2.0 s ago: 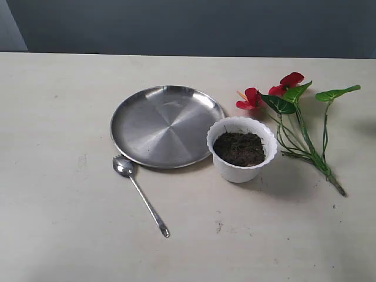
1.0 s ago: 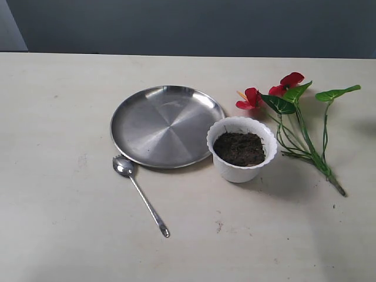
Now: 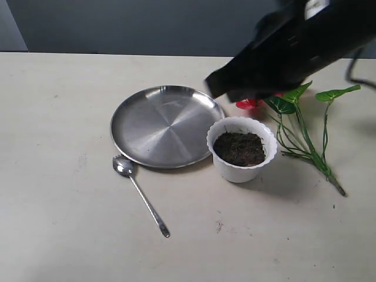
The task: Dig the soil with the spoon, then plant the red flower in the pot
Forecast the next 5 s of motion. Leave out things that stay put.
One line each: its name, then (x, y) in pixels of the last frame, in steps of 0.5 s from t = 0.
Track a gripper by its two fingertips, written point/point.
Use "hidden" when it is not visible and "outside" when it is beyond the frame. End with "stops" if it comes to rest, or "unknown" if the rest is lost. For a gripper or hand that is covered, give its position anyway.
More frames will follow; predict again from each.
metal spoon: (139, 193) (139, 193) (139, 193) (140, 194) (141, 196) (170, 181) (239, 140) (290, 122) hidden hidden hidden
robot's right gripper: (220, 100)/(220, 100) (149, 195)/(166, 183) (129, 198)/(147, 185) (136, 212)/(153, 199) (151, 215)/(154, 213) (156, 174)/(159, 171) (286, 79)/(288, 75) (343, 78)/(341, 75) (307, 100)/(304, 98) (298, 98)/(295, 96) (290, 96)/(287, 94)

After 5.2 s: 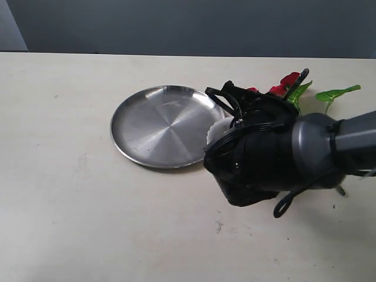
metal spoon: hidden hidden hidden (231, 94) (168, 88) (149, 94) (159, 109) (170, 123) stops
robot's right gripper: (281, 104)/(278, 102) (281, 82)/(278, 80) (278, 102)/(275, 100) (270, 82)/(270, 78) (167, 93)/(167, 90) (166, 105)/(167, 103) (173, 122)/(175, 119) (195, 65)/(200, 61) (307, 60)/(315, 59) (314, 153)/(321, 152) (304, 147)/(330, 142)

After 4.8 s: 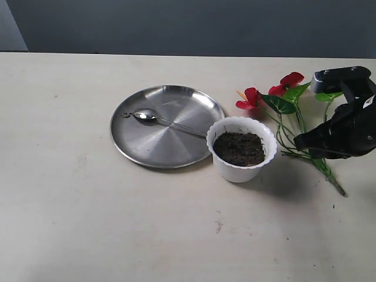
red flower with green leaves: (298, 122) (298, 122) (298, 122) (298, 122) (298, 122) (299, 122) (299, 122) (307, 92) (324, 21) (302, 24) (279, 26)
robot's right gripper: (310, 152)/(325, 149) (312, 140)/(339, 136) (302, 147)/(327, 145) (316, 137)/(337, 135) (306, 136)/(332, 135) (319, 133)/(345, 135) (306, 136)/(331, 136) (314, 134)/(315, 134) (327, 36)/(328, 36) (321, 16)/(322, 16) (272, 59)/(274, 58)

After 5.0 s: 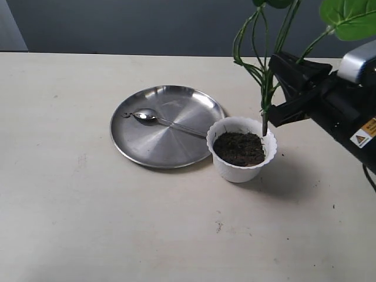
red flower with green leaves: (279, 26) (256, 41) (244, 61) (241, 75) (242, 80) (242, 83) (243, 85) (245, 88) (246, 91) (244, 92) (242, 91)
white pot with soil: (241, 149) (241, 149) (241, 149) (241, 149) (245, 154) (247, 156) (248, 158) (250, 161) (252, 164) stops
robot's right gripper: (272, 59)/(274, 58) (240, 70)/(241, 69) (236, 95)/(237, 95) (234, 107)/(235, 107) (235, 114)/(236, 114) (235, 119)/(236, 118) (239, 127)/(240, 126) (239, 129)/(240, 129) (239, 129)/(240, 129) (237, 135)/(241, 132) (236, 141)/(247, 134)

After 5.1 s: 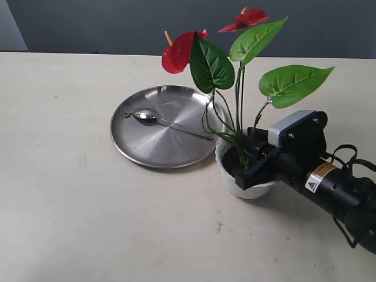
red flower with green leaves: (241, 90) (243, 90) (245, 89) (245, 89) (246, 89) (246, 89) (247, 89) stops
robot's right gripper: (236, 138)/(248, 131) (233, 135)/(252, 124) (248, 142)/(269, 131) (279, 142)/(301, 132) (351, 80)/(351, 80) outside outside outside outside stops

